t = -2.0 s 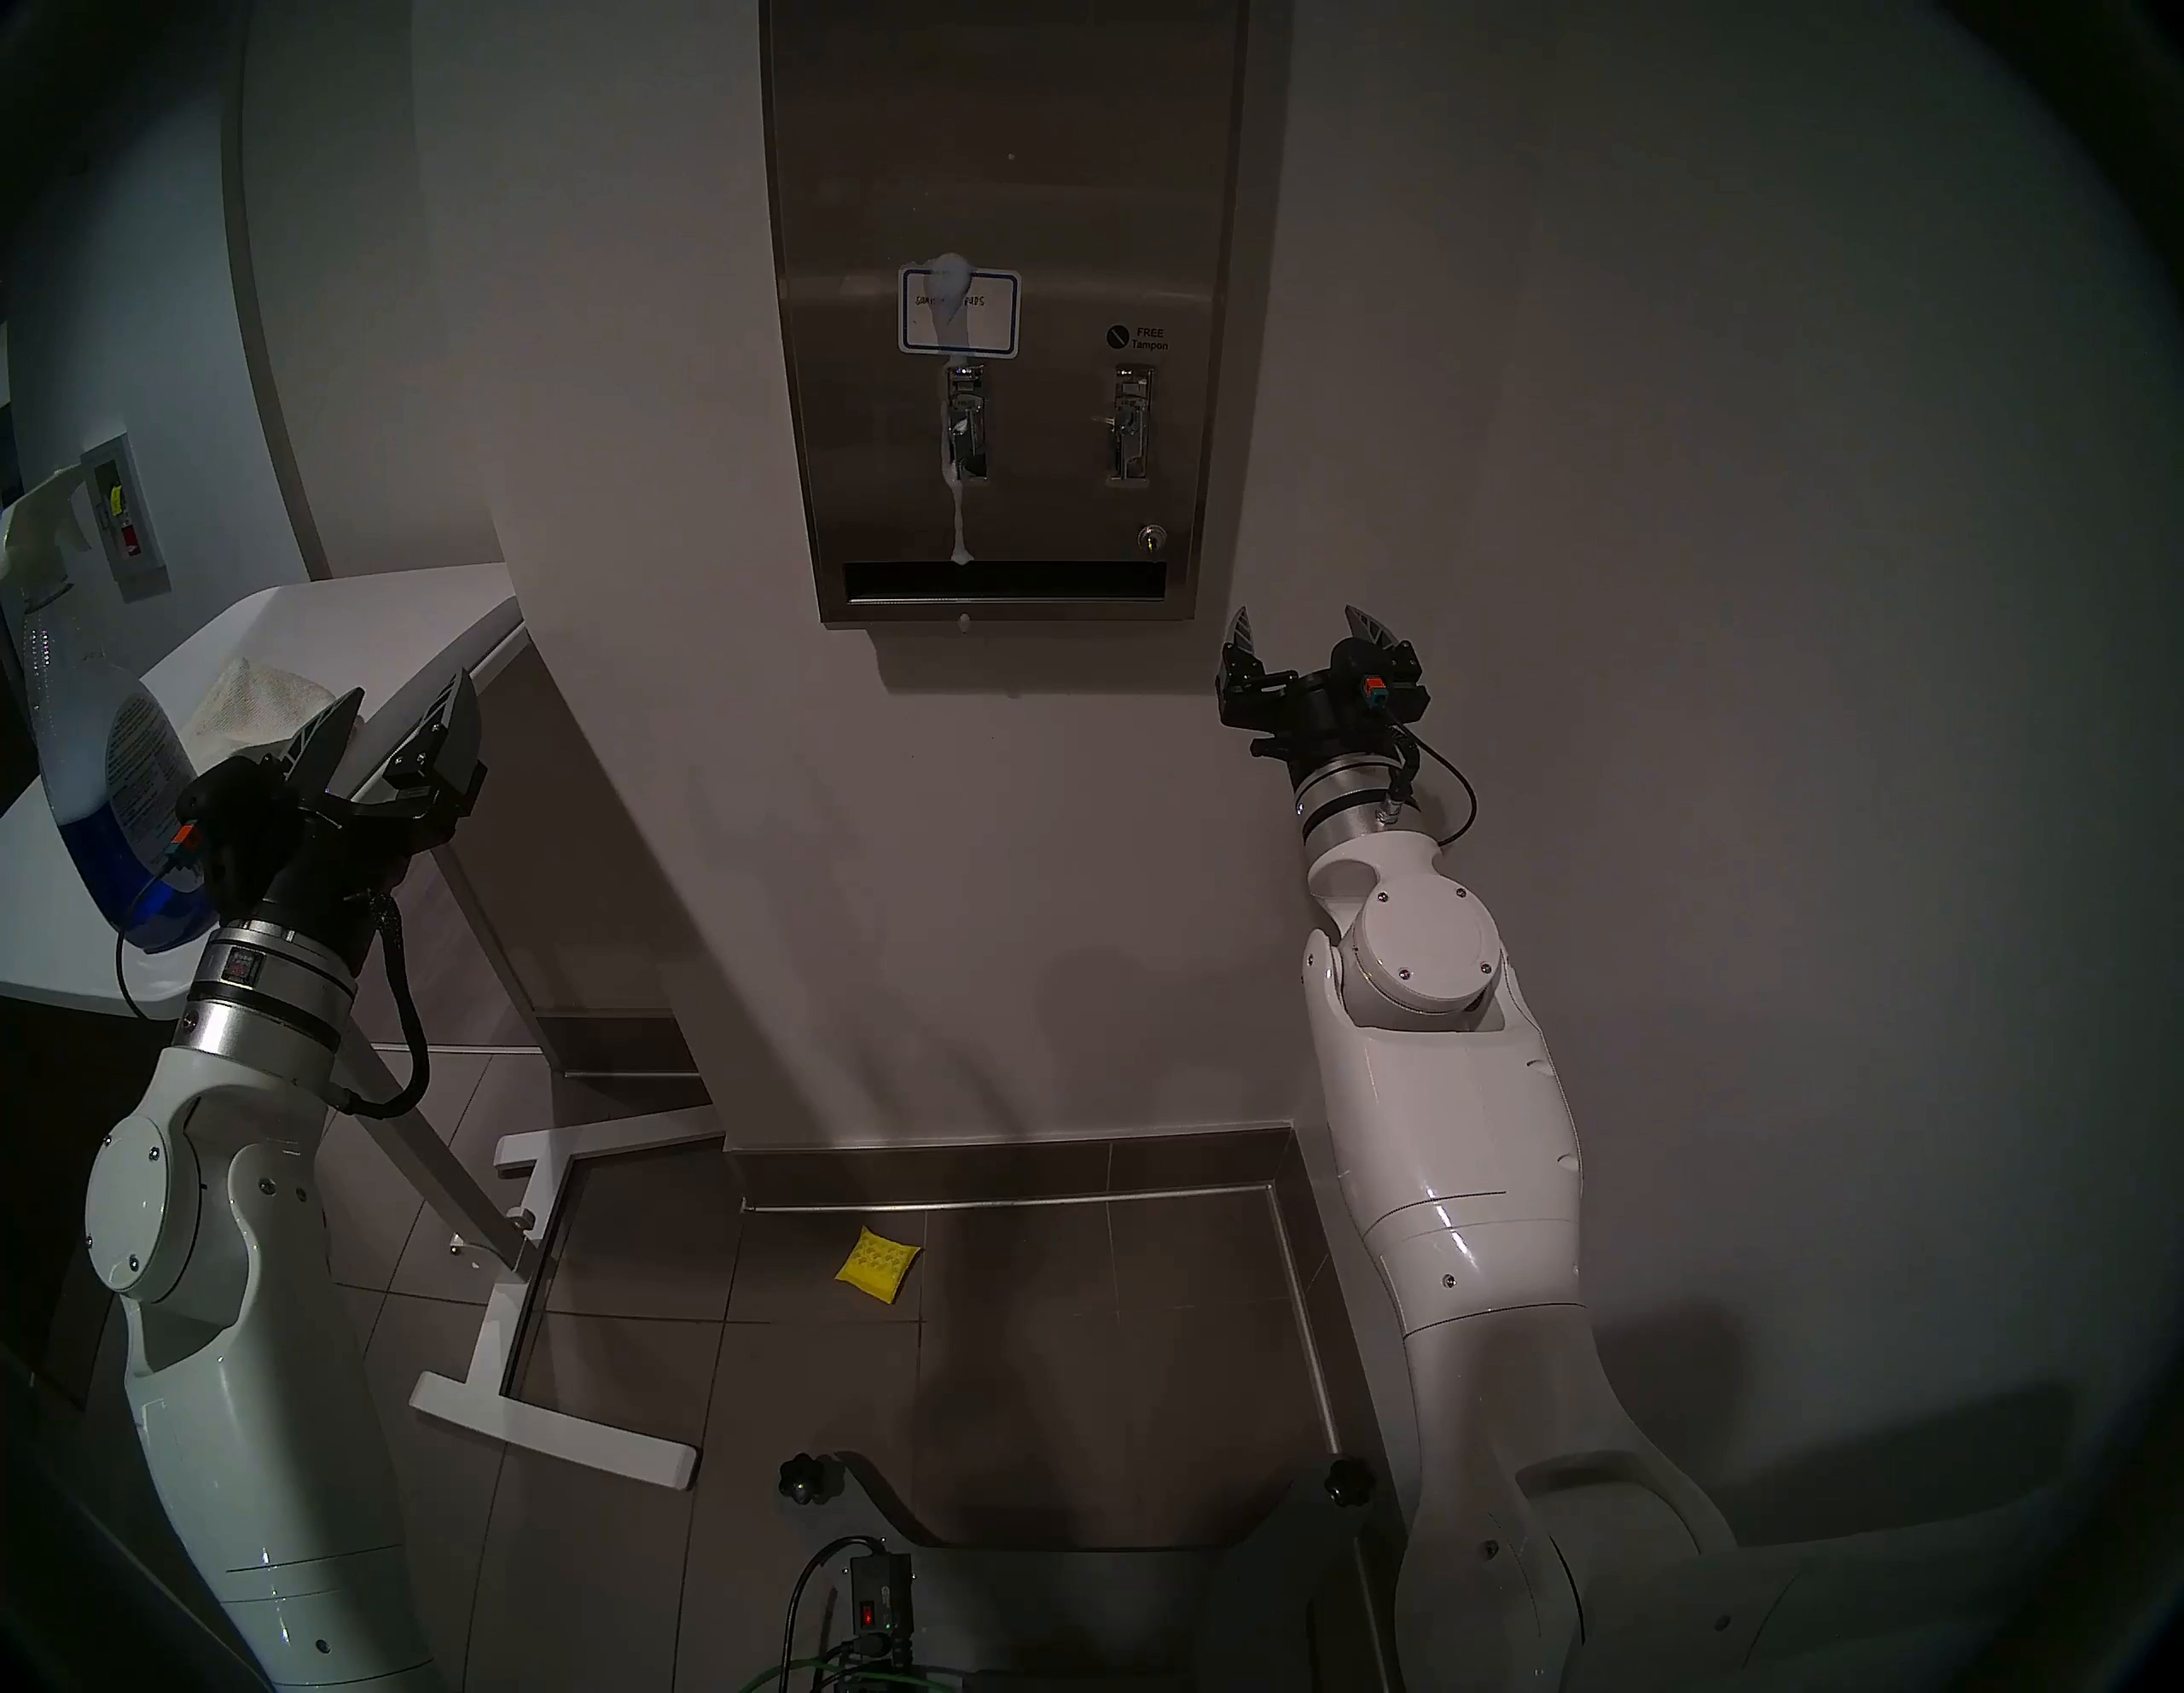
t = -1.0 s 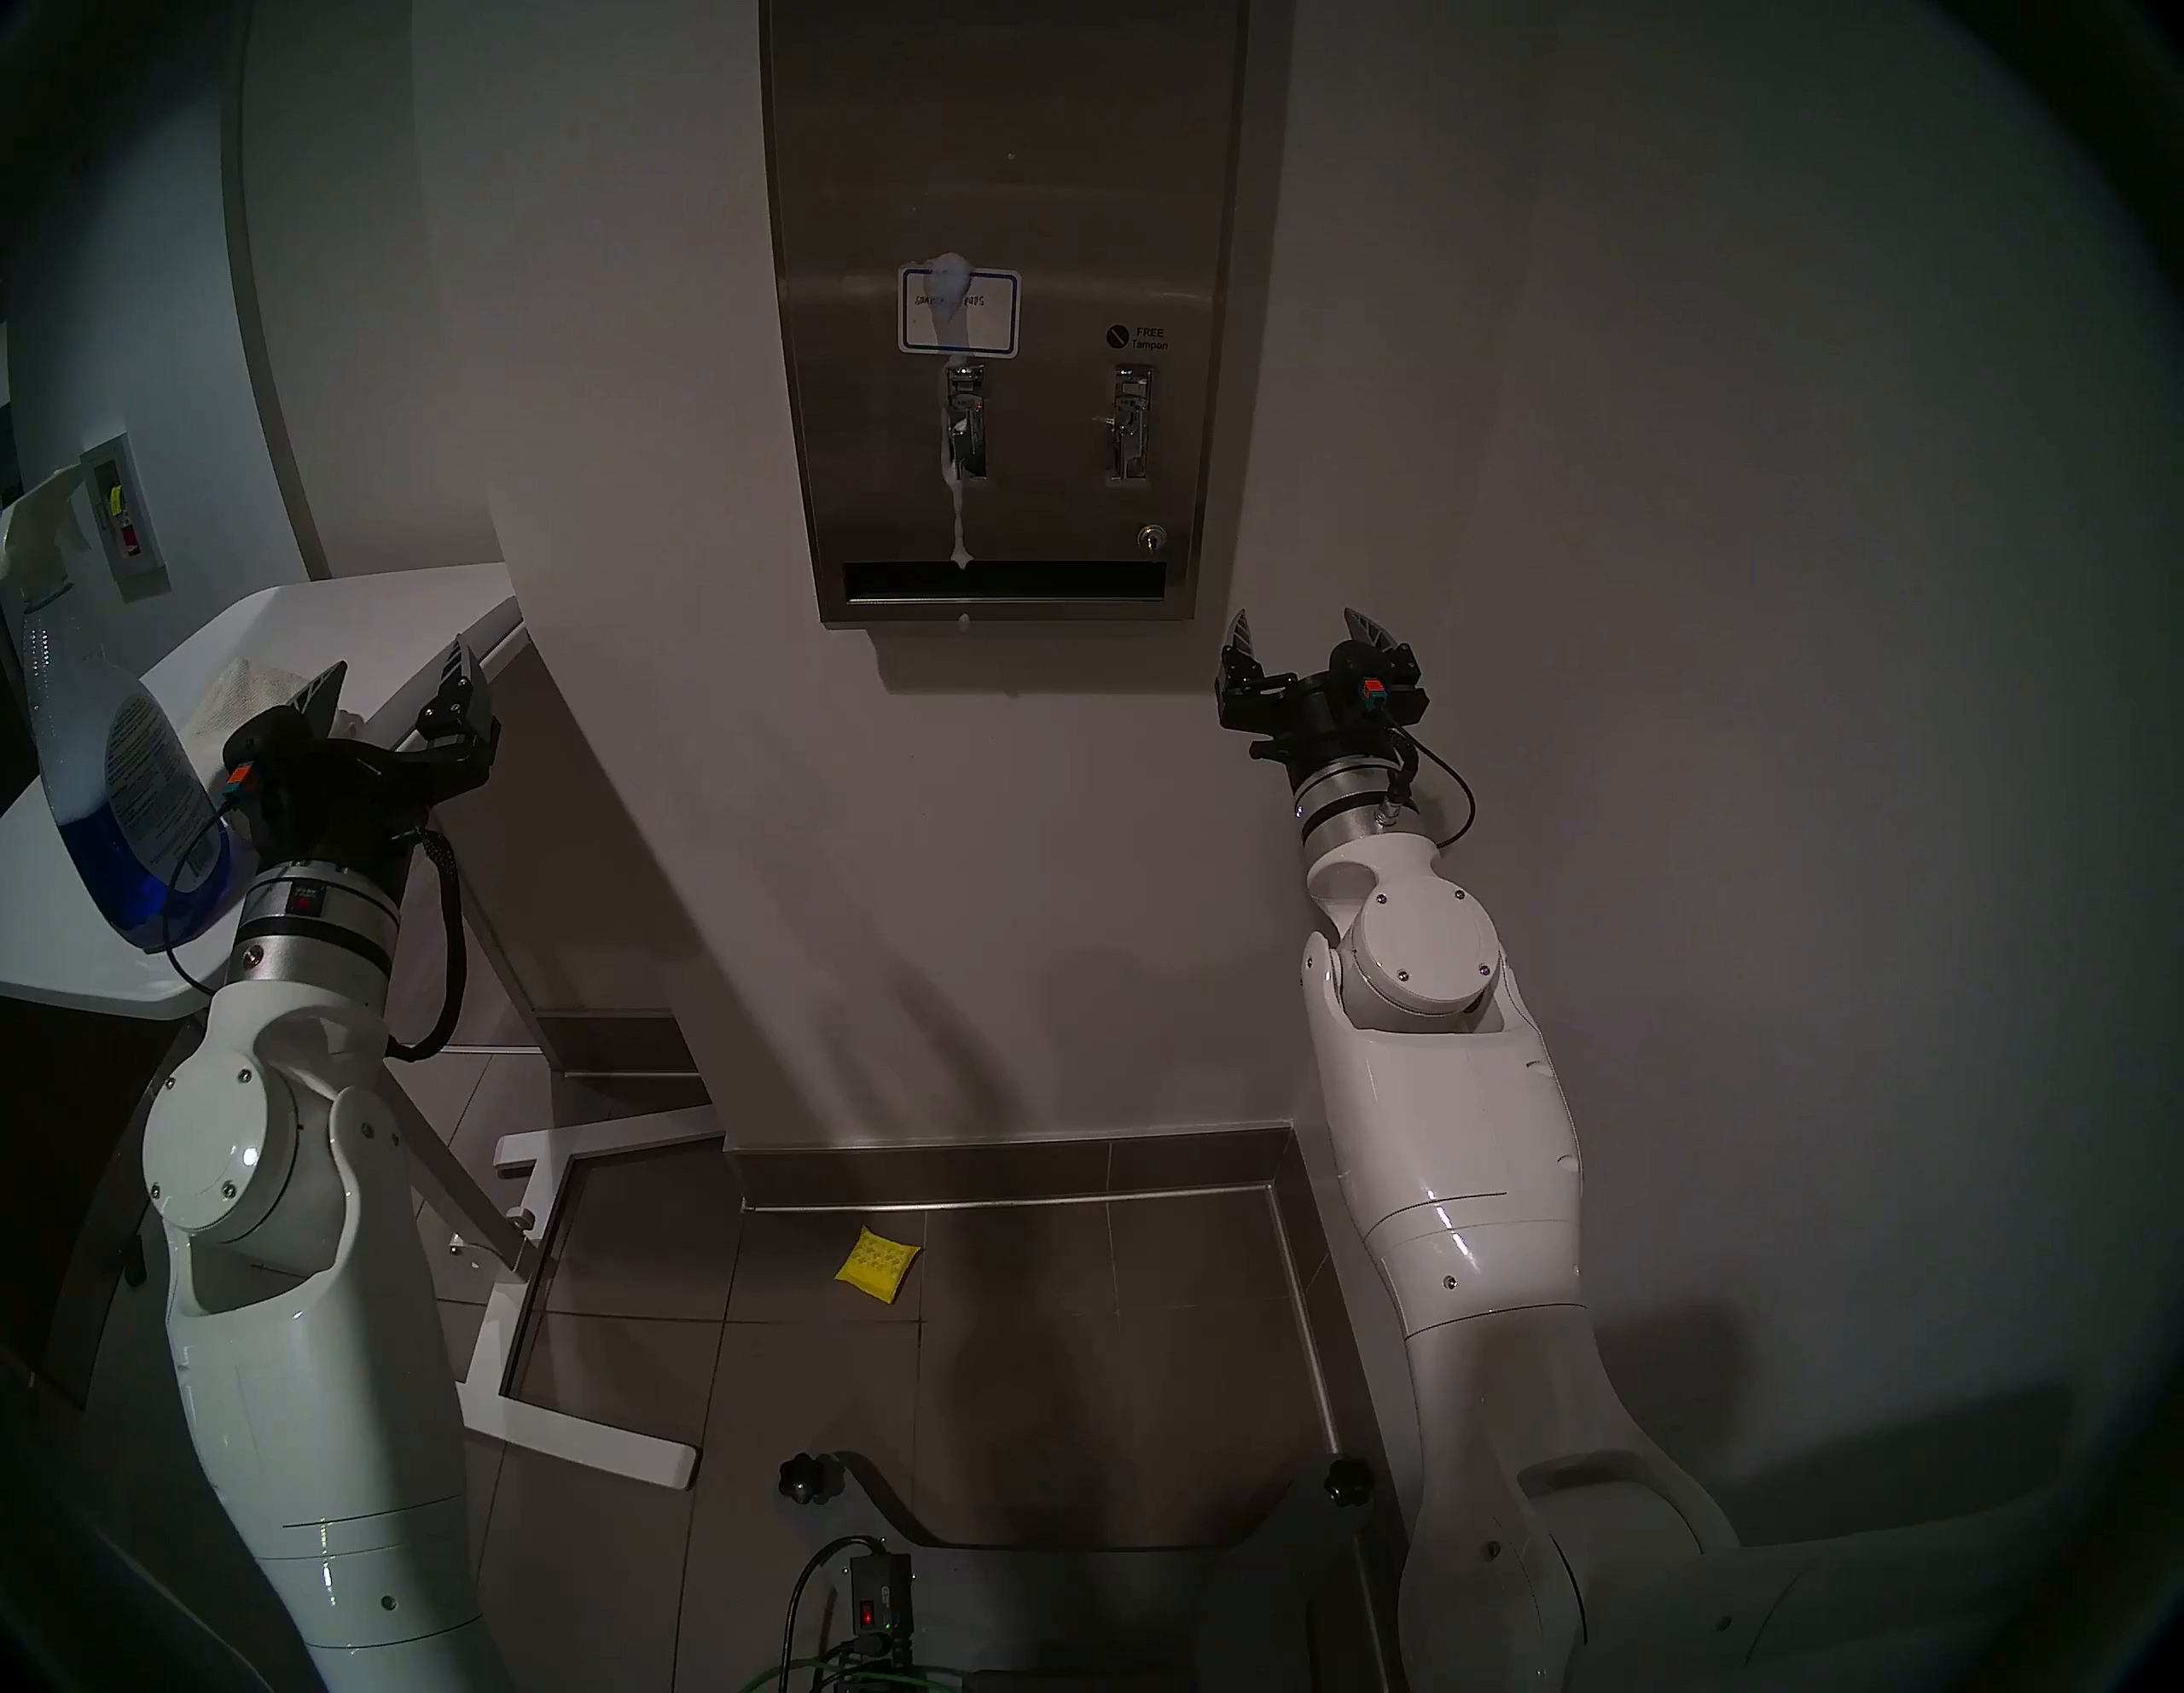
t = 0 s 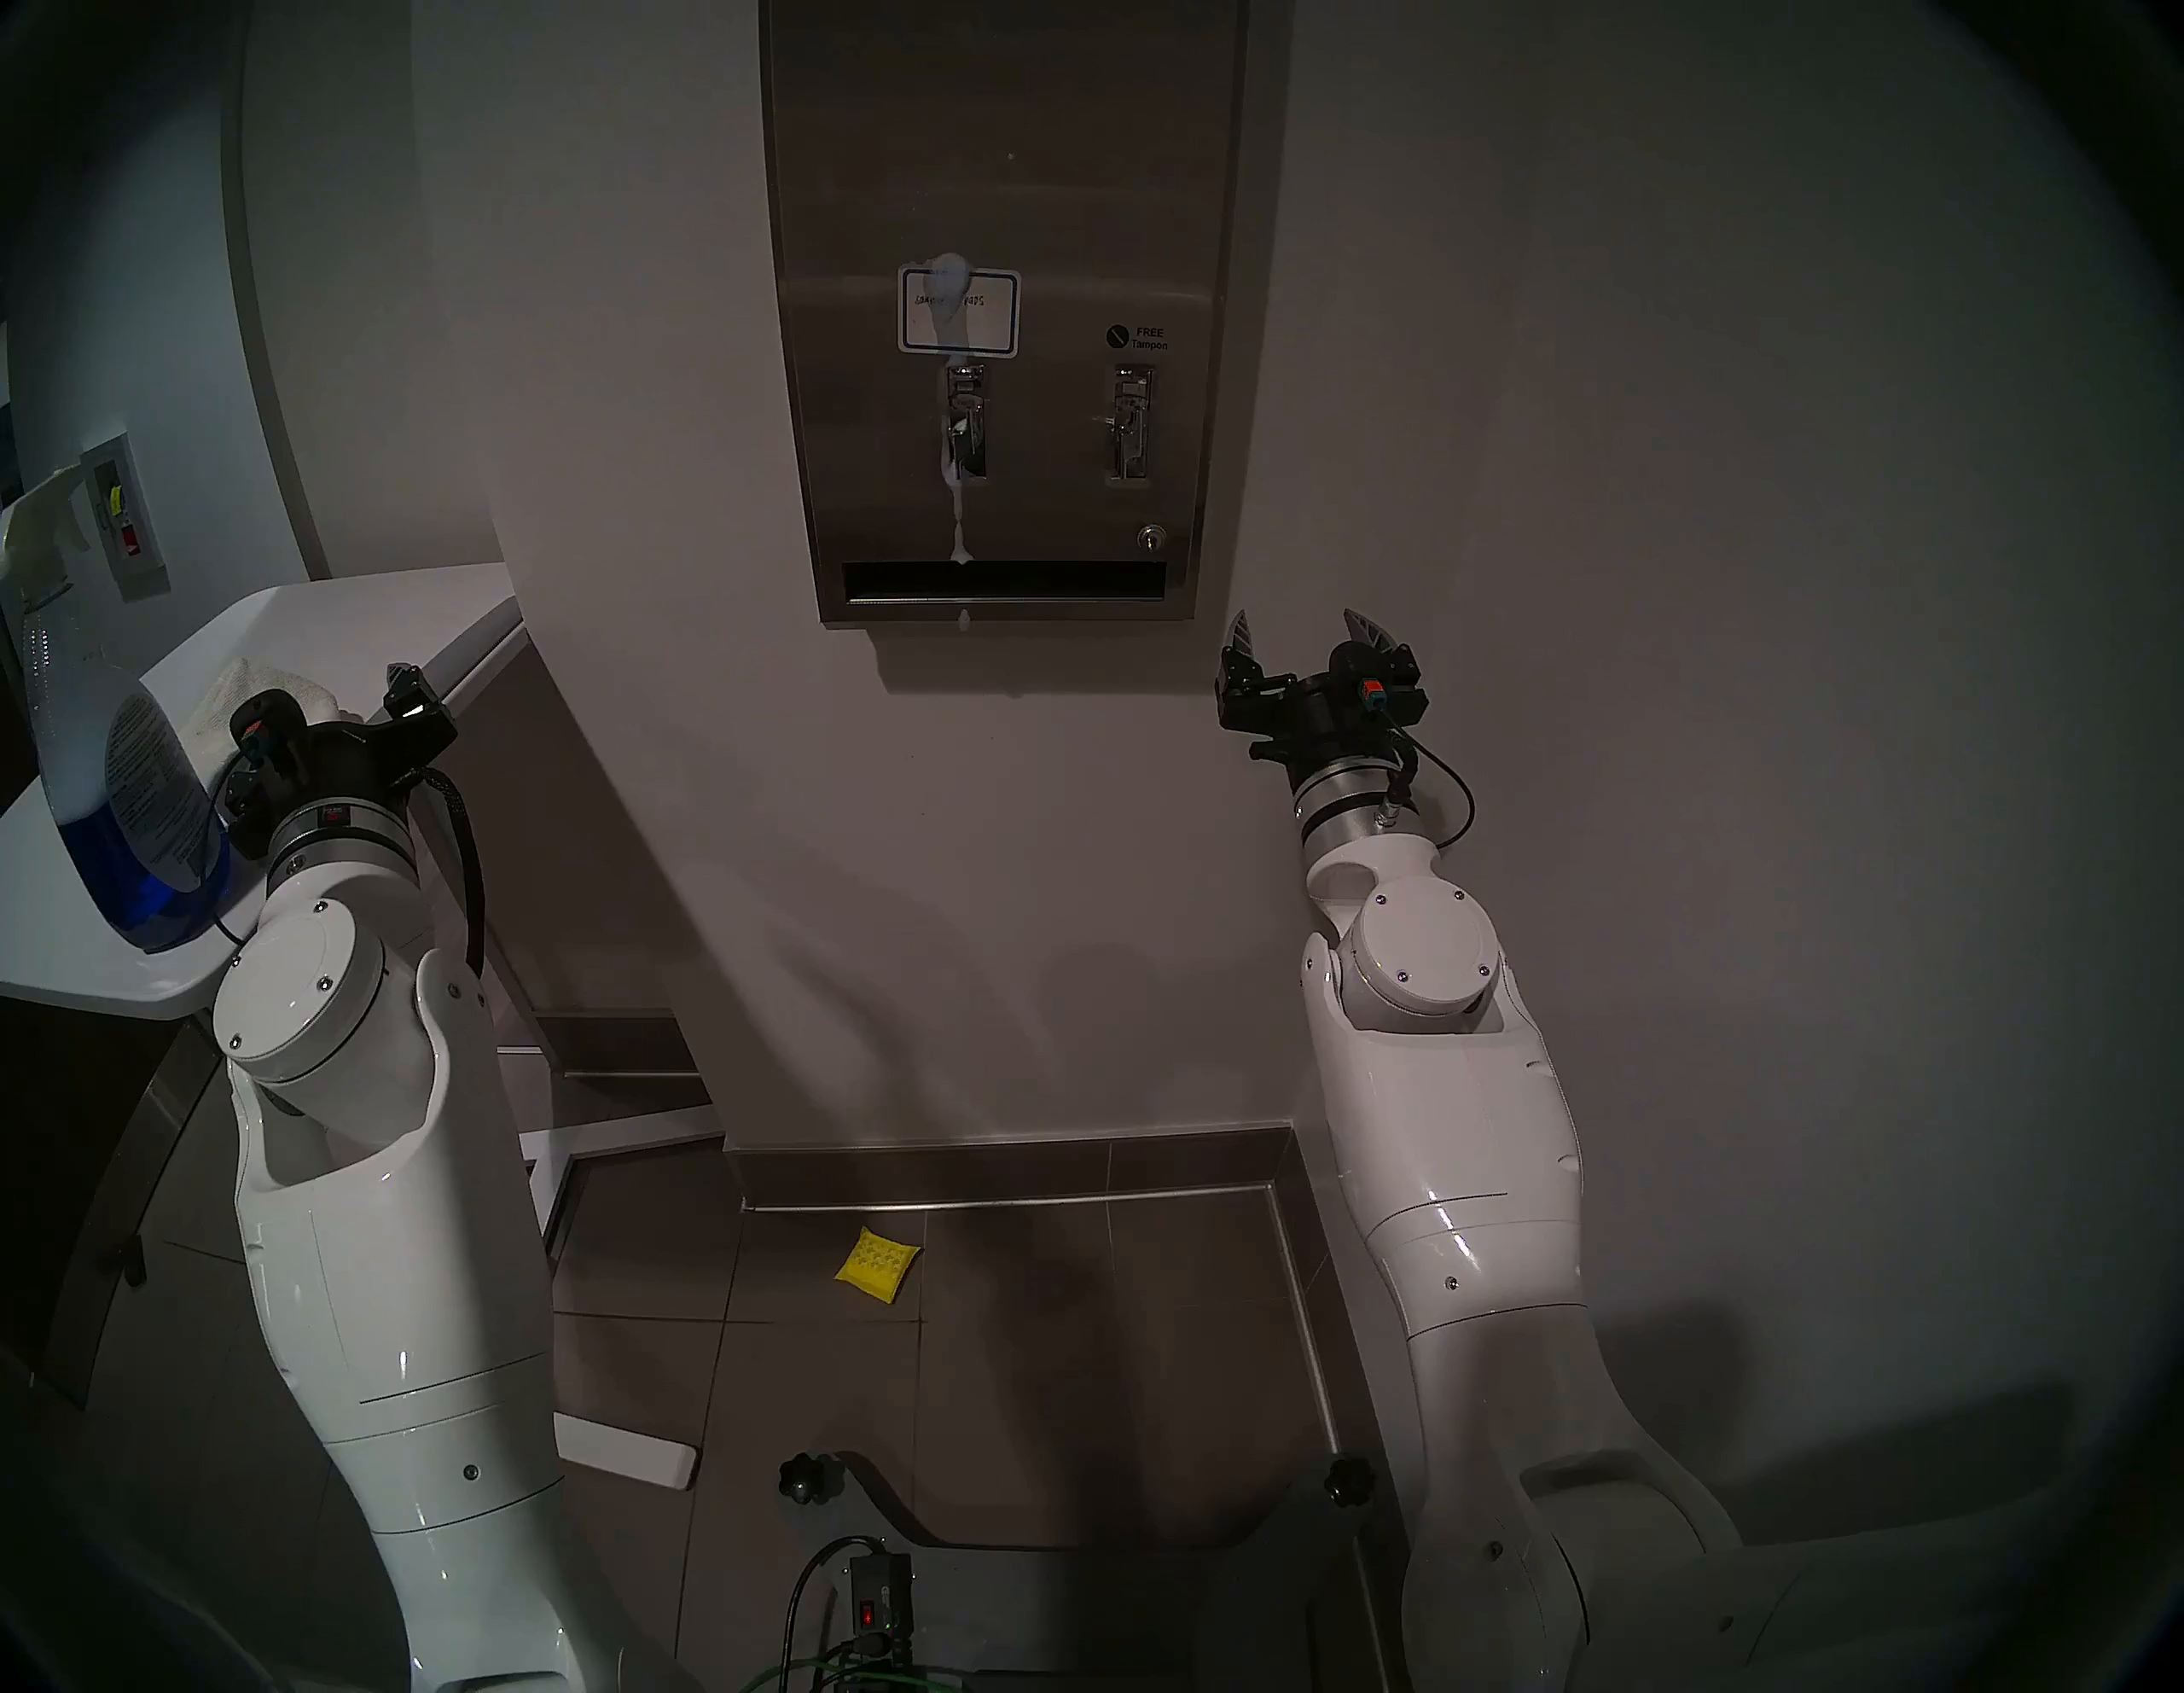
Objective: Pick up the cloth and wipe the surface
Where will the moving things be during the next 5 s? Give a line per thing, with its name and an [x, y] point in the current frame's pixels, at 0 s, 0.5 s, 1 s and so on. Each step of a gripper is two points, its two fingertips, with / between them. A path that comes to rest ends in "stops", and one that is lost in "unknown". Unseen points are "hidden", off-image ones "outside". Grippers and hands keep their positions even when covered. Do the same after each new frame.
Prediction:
white cloth: [270, 727] [270, 727] [270, 727] [271, 727] [278, 730] [310, 709] [356, 649] [453, 626] [508, 616] [550, 606] [672, 628]
robot's left gripper: [277, 755]/[386, 694] [288, 762]/[399, 700] [251, 781]/[362, 714] [264, 813]/[370, 746] [241, 787]/[343, 722] [339, 670]/[343, 668] [331, 533]/[336, 531] [362, 488]/[367, 486] [393, 432]/[397, 431] [434, 424]/[438, 423] [591, 465]/[594, 465]

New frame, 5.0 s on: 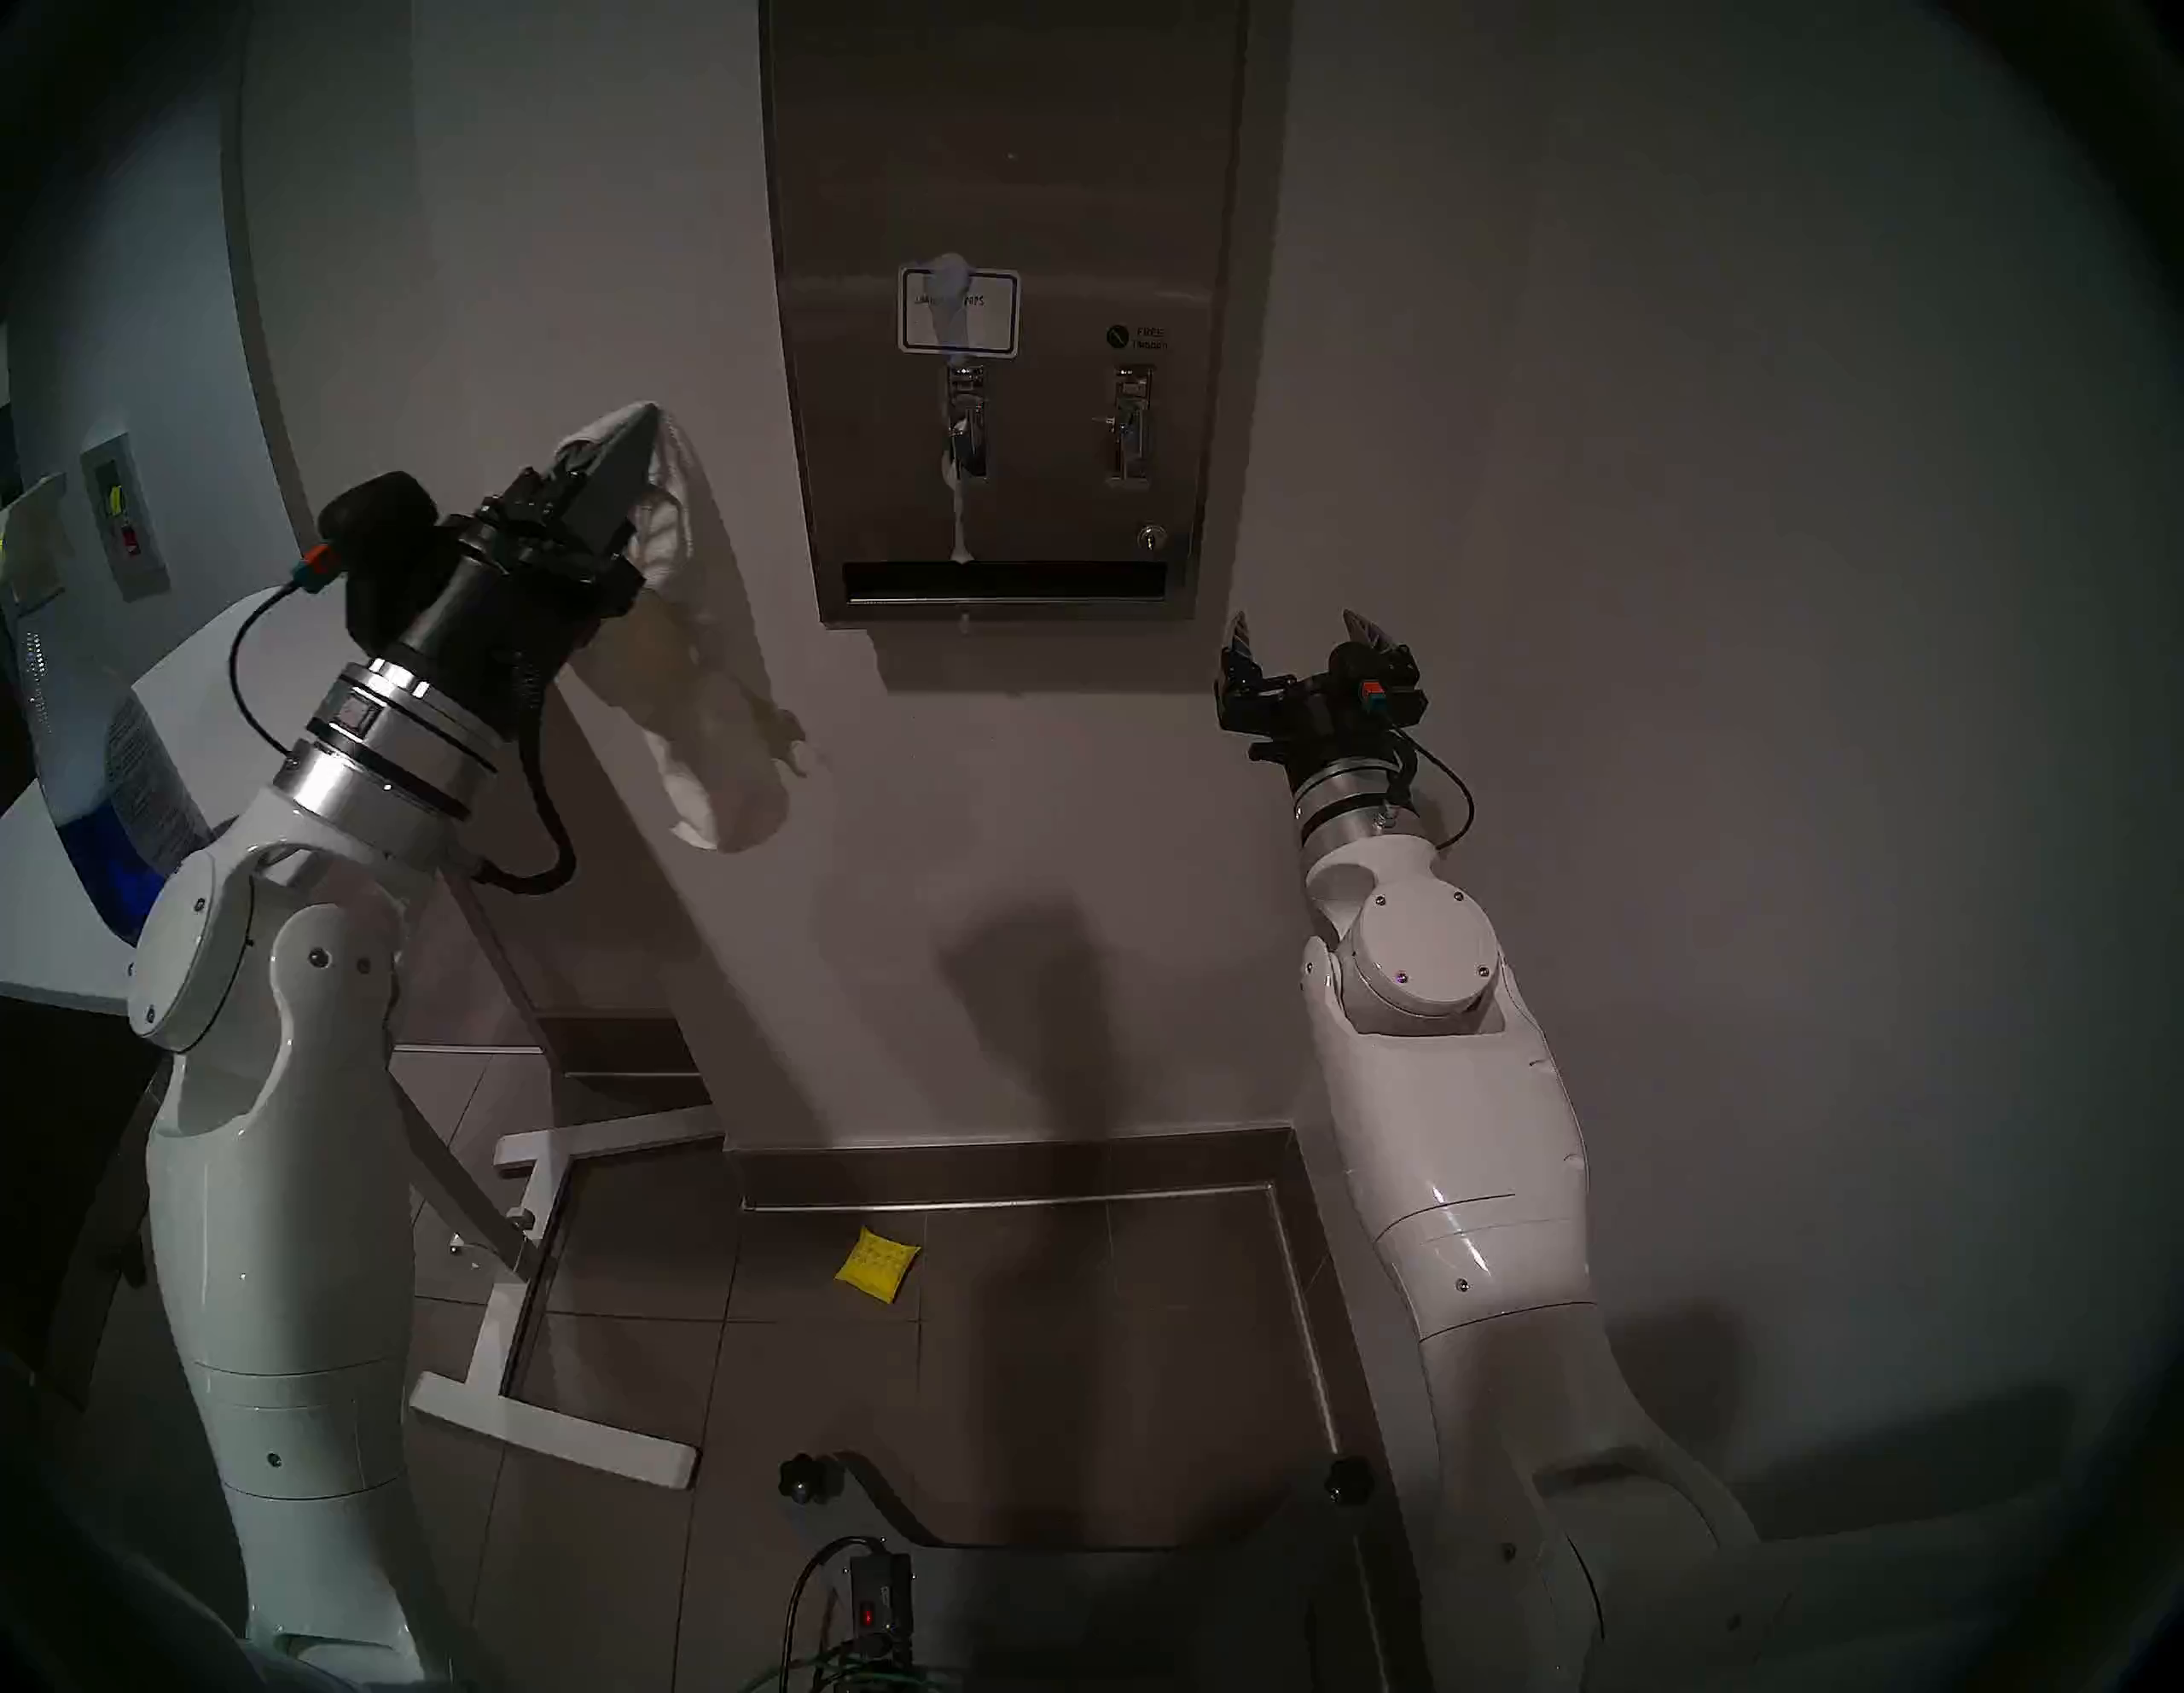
white cloth: [672, 628] [728, 622] [783, 617] [801, 621] [818, 619] [810, 606] [821, 595] stops
robot's left gripper: [591, 465]/[594, 465] [677, 480]/[682, 481] [725, 441]/[730, 441] [738, 451]/[743, 451] [759, 446]/[764, 446] [775, 418]/[780, 417] stops
robot's right gripper: [1356, 647]/[1255, 648] [1355, 647]/[1255, 648] [1356, 648]/[1255, 648] [1355, 648]/[1255, 648] [1355, 648]/[1255, 648] [1355, 648]/[1255, 648] [1355, 648]/[1255, 649] [1339, 638]/[1240, 647] [1325, 587]/[1219, 604] [1240, 609]/[1129, 629] [1295, 499]/[1171, 505]

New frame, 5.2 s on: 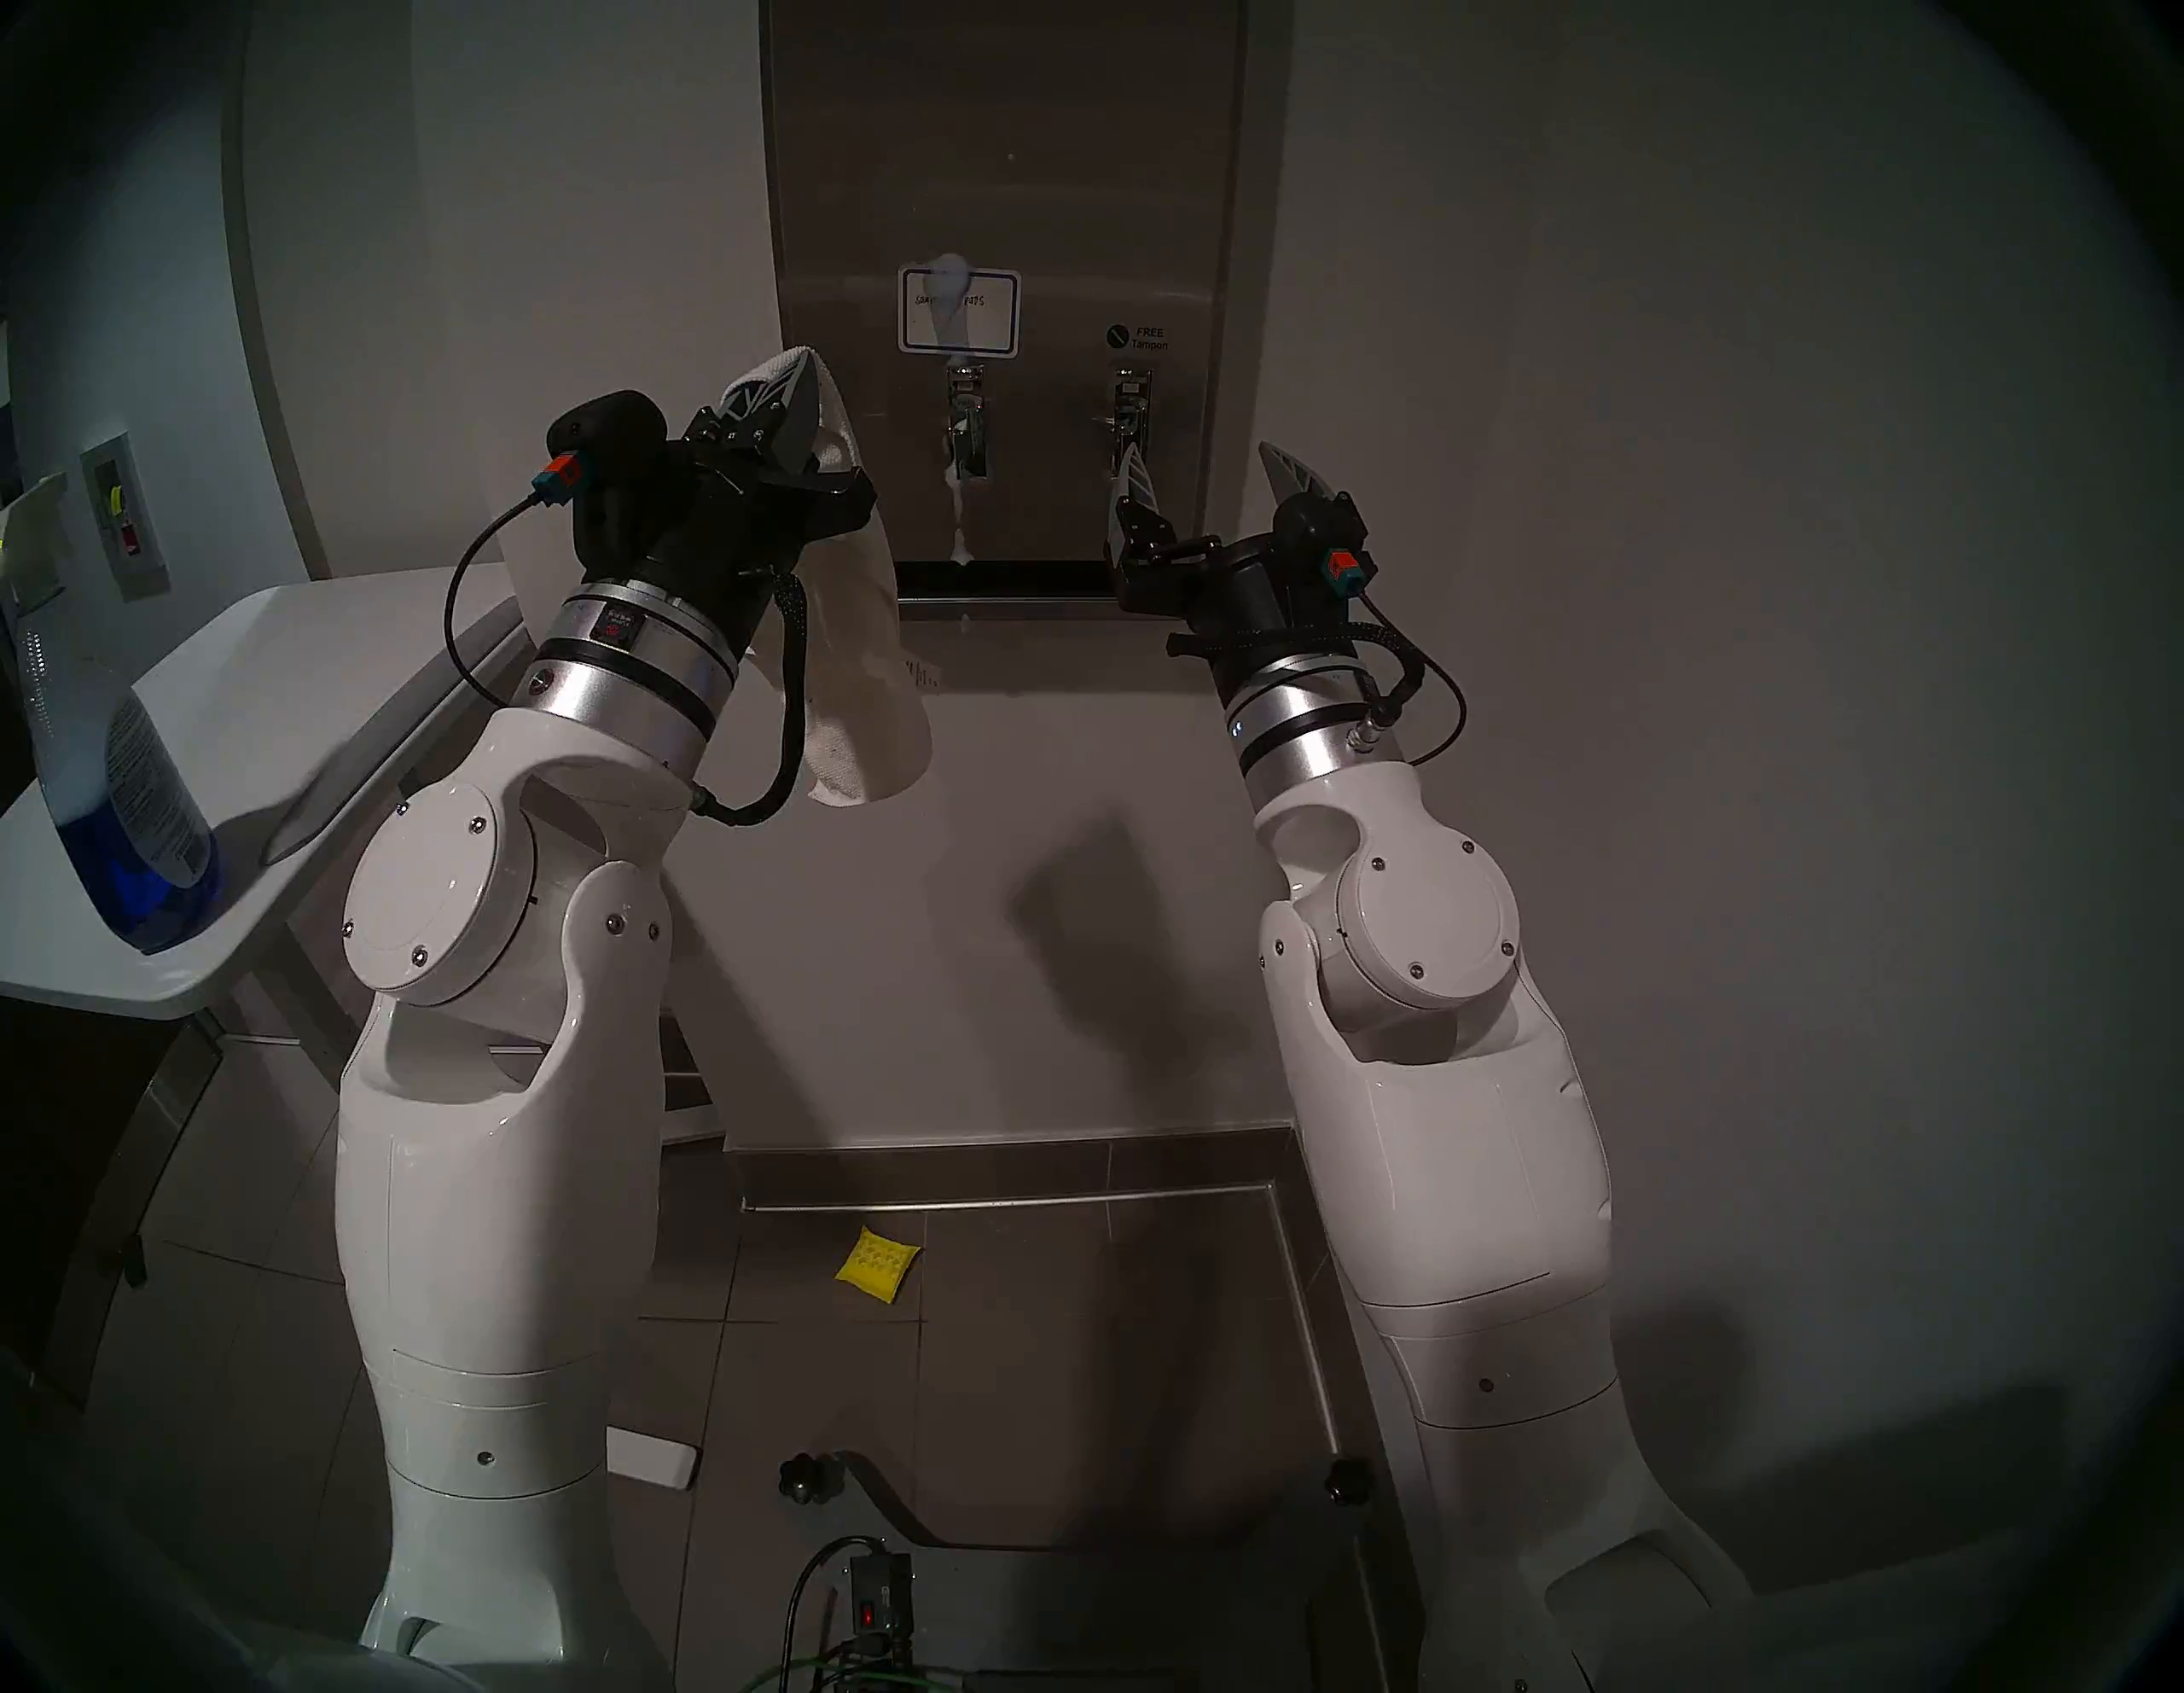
robot's right gripper: [1282, 494]/[1158, 497] [1282, 494]/[1158, 494] [1241, 517]/[1110, 525] [1147, 678]/[1019, 708] [1032, 777]/[907, 829] [1028, 809]/[917, 856] [962, 783]/[851, 837] [969, 721]/[860, 774] [967, 707]/[863, 755] [953, 669]/[850, 717] [896, 680]/[892, 682]

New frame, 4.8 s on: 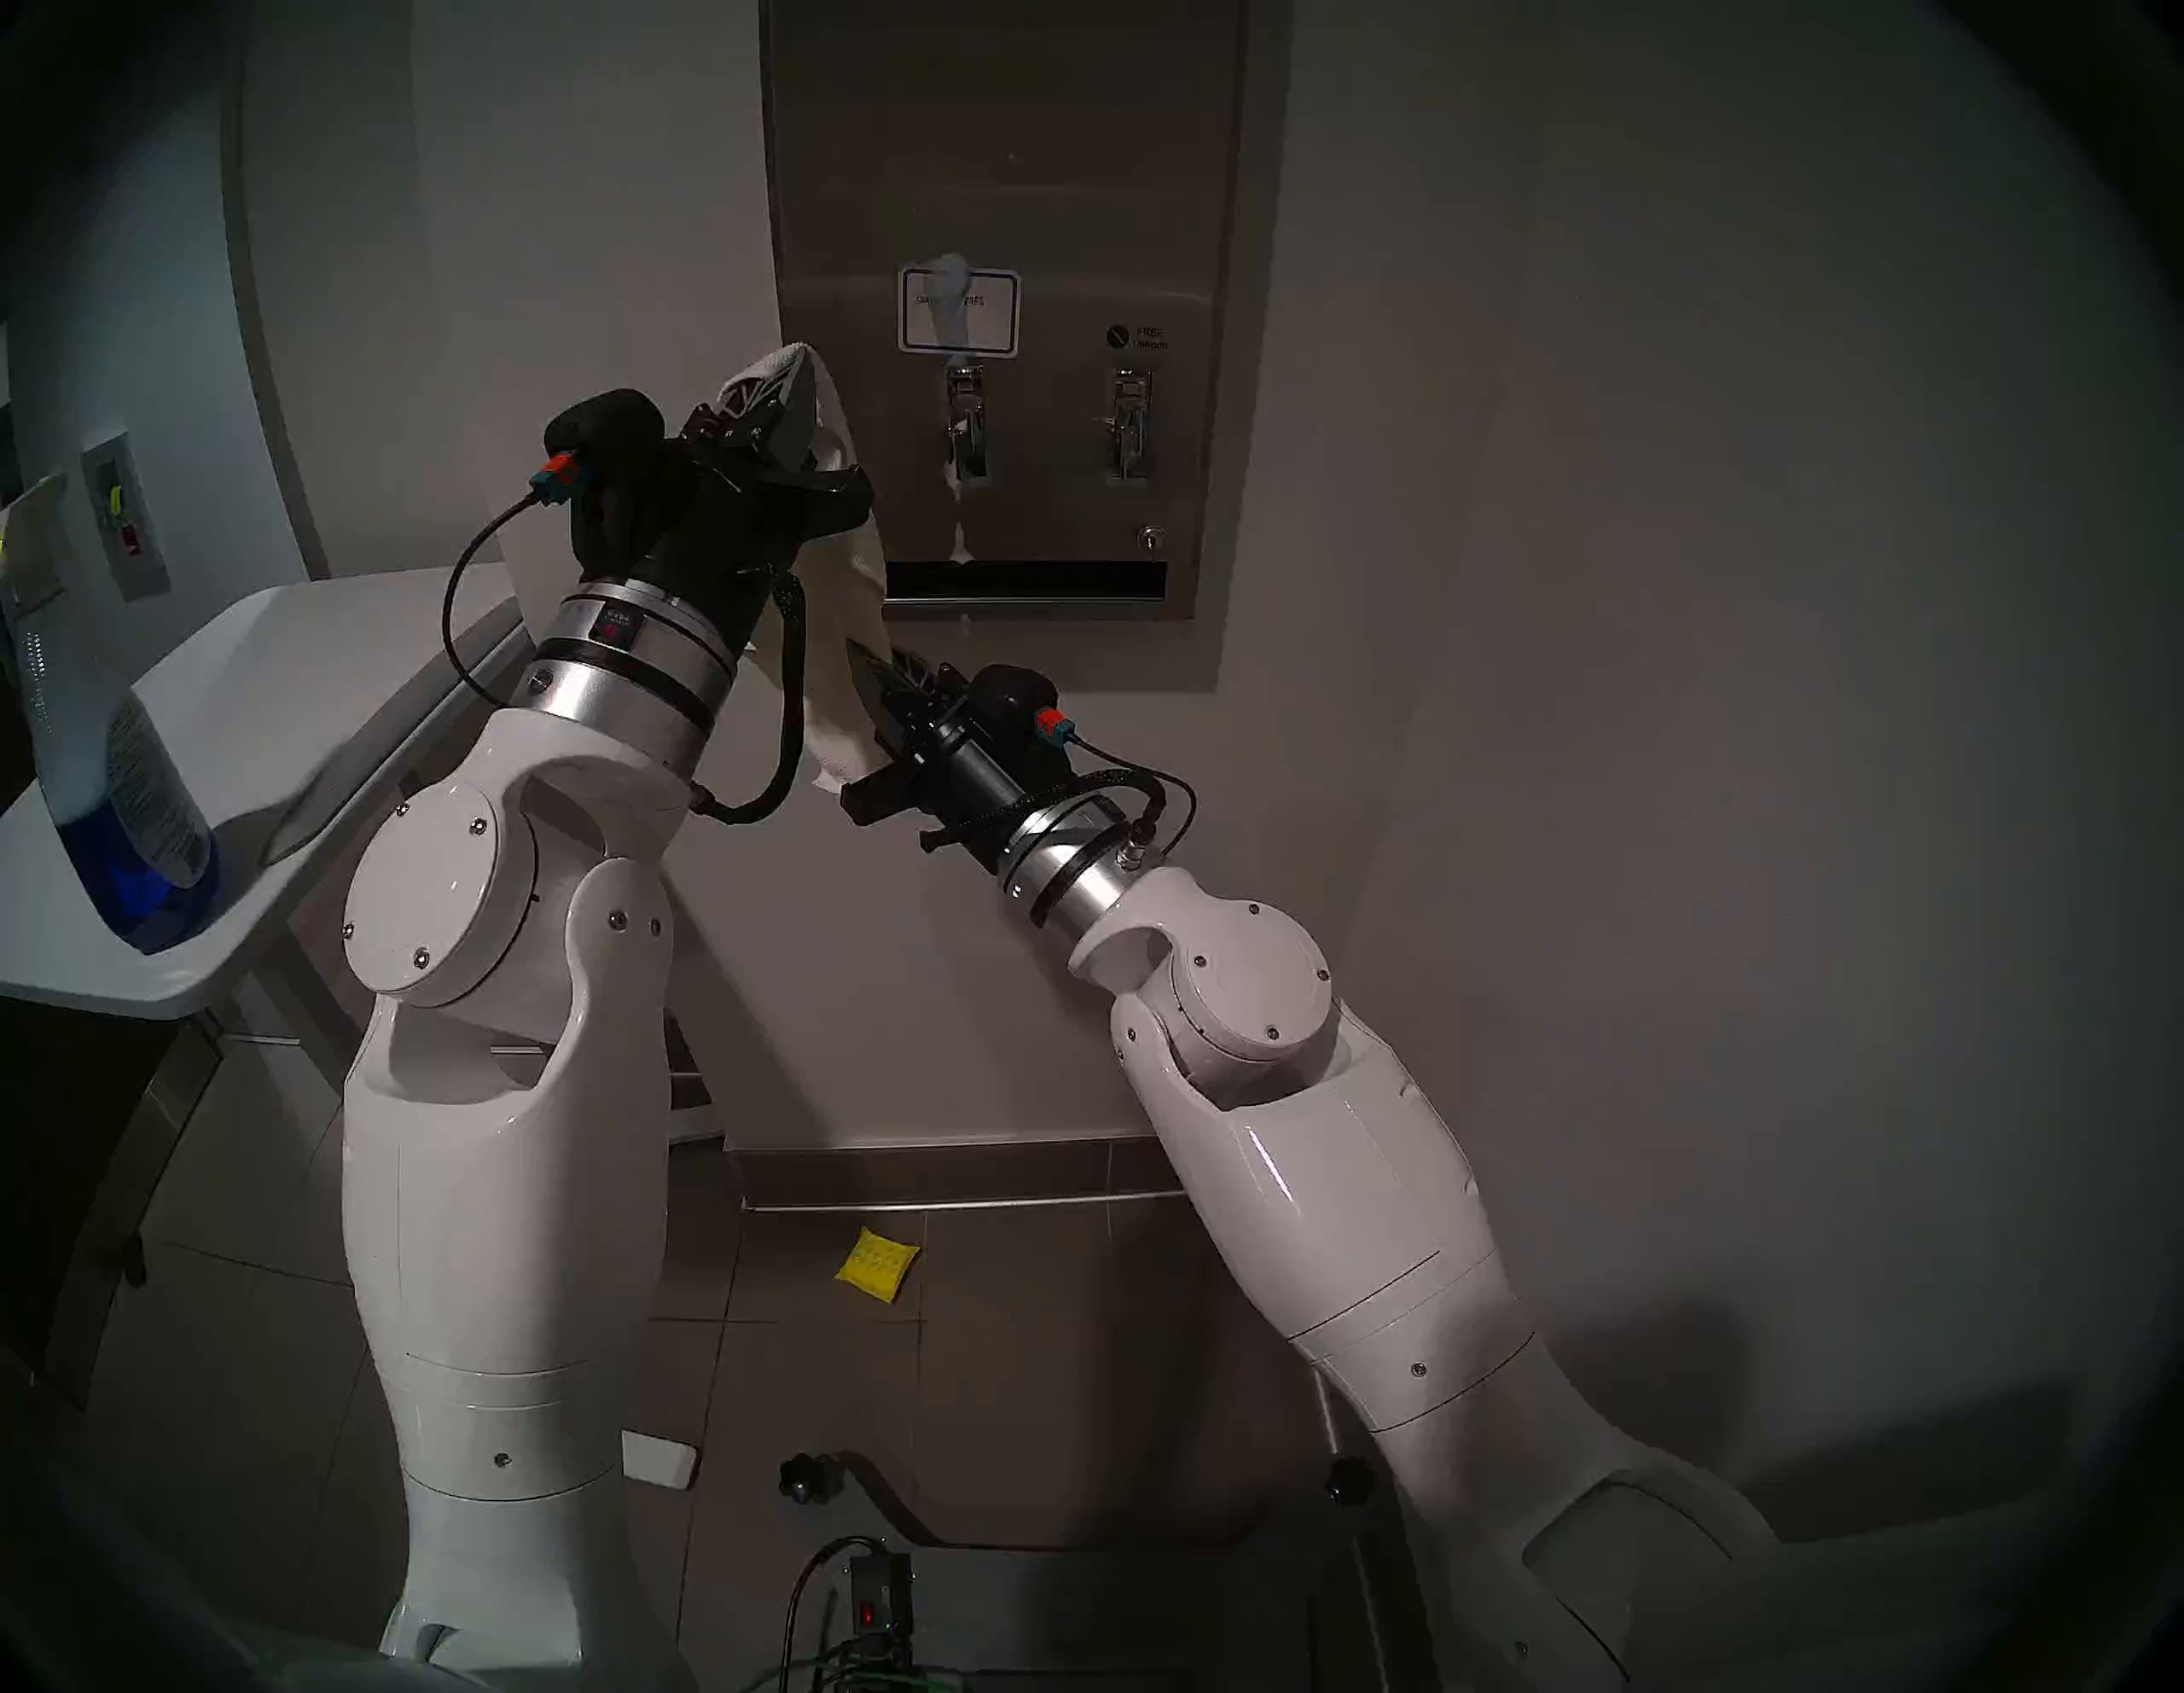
white cloth: [816, 570] [840, 556] [850, 553] [836, 556] [857, 529] [859, 437] [860, 363] [872, 341] [903, 357] [933, 373] [946, 375]
robot's left gripper: [769, 403]/[774, 403] [769, 402]/[774, 402] [768, 402]/[774, 401] [716, 425]/[844, 412] stops
robot's right gripper: [939, 661]/[846, 705] [929, 665]/[926, 666] [951, 668]/[948, 669] [958, 665]/[955, 666] [980, 585]/[978, 586] [997, 417]/[994, 418] [995, 289]/[992, 290] [1023, 237]/[1020, 238] [1009, 218]/[1006, 218] [1016, 297]/[1014, 298] [1019, 267]/[1016, 267]

